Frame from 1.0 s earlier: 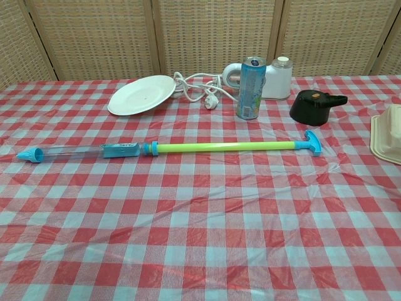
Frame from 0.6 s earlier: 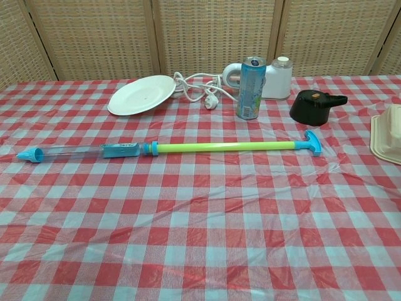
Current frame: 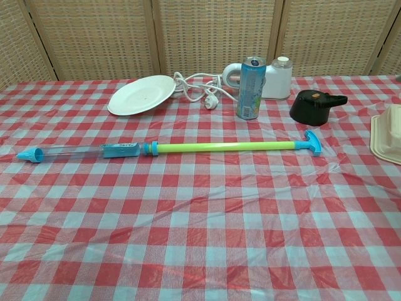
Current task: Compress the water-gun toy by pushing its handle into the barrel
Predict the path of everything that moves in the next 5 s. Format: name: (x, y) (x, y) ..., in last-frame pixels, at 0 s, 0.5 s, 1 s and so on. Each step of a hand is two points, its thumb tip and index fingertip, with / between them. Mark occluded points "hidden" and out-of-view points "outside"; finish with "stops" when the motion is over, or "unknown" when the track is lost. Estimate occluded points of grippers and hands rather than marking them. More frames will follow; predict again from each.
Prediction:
green and blue water-gun toy: (170, 149) (170, 149) (170, 149) (170, 149) (170, 149) (169, 149) (166, 139) (162, 103) (163, 93) (164, 88) (161, 85)
right robot hand: (400, 122)/(396, 80) (346, 142)/(325, 103) (308, 149)/(298, 124) (299, 148)/(292, 132) (299, 152)/(294, 140) (298, 152)/(295, 143) (293, 140)/(291, 130) (293, 121)/(293, 109) (297, 114)/(296, 102) (301, 110)/(300, 97) (305, 107)/(303, 94)

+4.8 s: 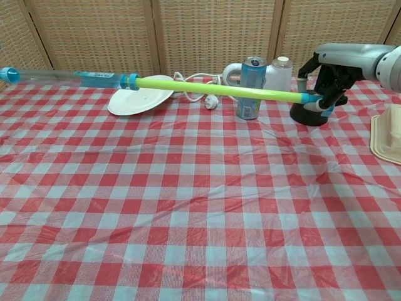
green and blue water-gun toy: (163, 85) (159, 86) (157, 88) (156, 91) (157, 98) (157, 109) (156, 120) (155, 125) (170, 140) (198, 157) (201, 164)
left robot hand: outside (0, 88)/(14, 55) (3, 92)/(15, 68) (6, 96)/(17, 80) (16, 98)/(26, 85) (42, 108)/(51, 94) (57, 117)/(67, 102) (67, 122)/(77, 107) (72, 127)/(86, 111) (73, 138)/(98, 107) (54, 134)/(83, 82)
right robot hand: (303, 107)/(302, 93) (306, 107)/(304, 94) (305, 109)/(303, 96) (304, 111)/(302, 98) (298, 117)/(294, 103) (279, 130)/(274, 116) (261, 142)/(257, 128) (248, 149)/(245, 134) (250, 155)/(249, 139) (273, 166)/(257, 140) (309, 173)/(274, 120)

